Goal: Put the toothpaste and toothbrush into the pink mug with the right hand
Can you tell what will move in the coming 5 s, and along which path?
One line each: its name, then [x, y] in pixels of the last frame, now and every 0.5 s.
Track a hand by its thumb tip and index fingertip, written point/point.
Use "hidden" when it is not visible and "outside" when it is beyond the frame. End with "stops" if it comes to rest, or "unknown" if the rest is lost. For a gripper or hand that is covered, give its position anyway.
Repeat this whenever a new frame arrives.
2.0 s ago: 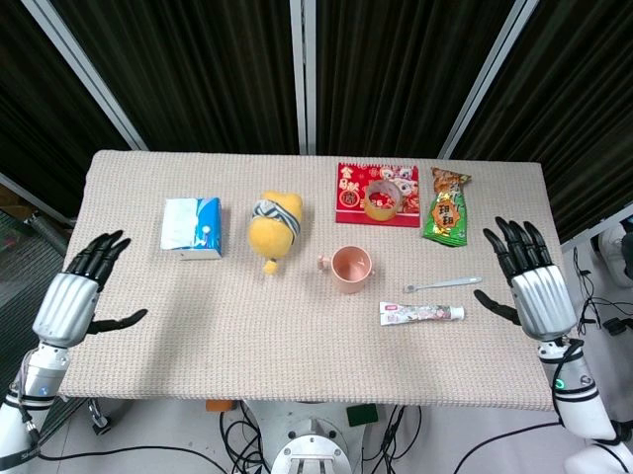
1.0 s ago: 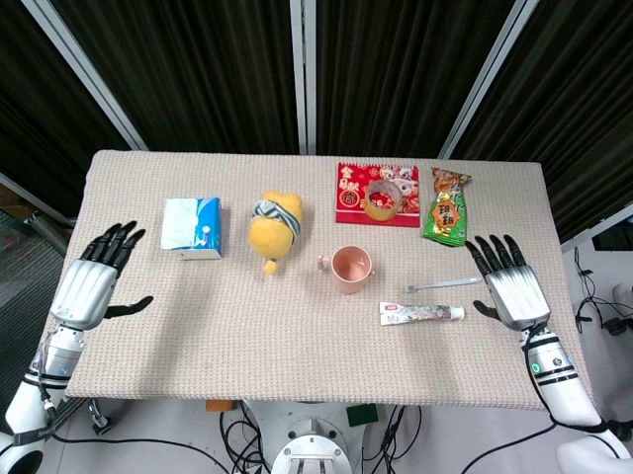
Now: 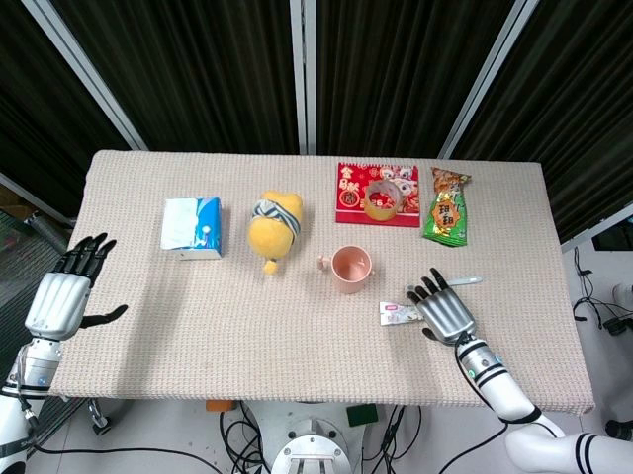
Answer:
toothpaste tube: [421, 313] [421, 313] [421, 313] [419, 311] [409, 285] [367, 250] [349, 244] [346, 254] [346, 262] stops
right hand: [423, 330]/[408, 293] [410, 327]/[399, 297] [407, 324]/[395, 296] [405, 319]/[397, 294] [393, 292]/[392, 268] [354, 257]/[359, 233] [341, 248]/[347, 227] [341, 256]/[346, 237] [348, 264]/[354, 239] [360, 264]/[367, 223] [409, 267]/[410, 227]

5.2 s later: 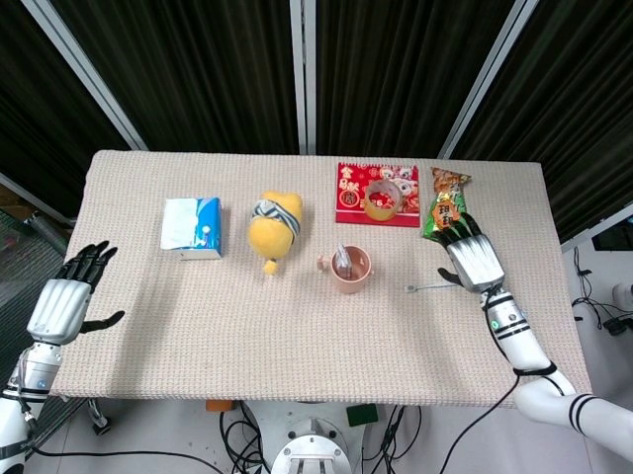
white toothbrush: [443, 284] [443, 284] [443, 284] [442, 284] [443, 281] [447, 270] [420, 253] [384, 249] [370, 244] [362, 253] [357, 271]
right hand: [439, 270]/[434, 234] [453, 292]/[446, 266] [442, 290]/[435, 268] [438, 287]/[431, 269] [437, 285]/[433, 269] [434, 274]/[434, 259] [408, 254]/[411, 243] [373, 249]/[378, 239] [365, 246]/[371, 236] [360, 259]/[367, 224] [390, 278]/[400, 211]

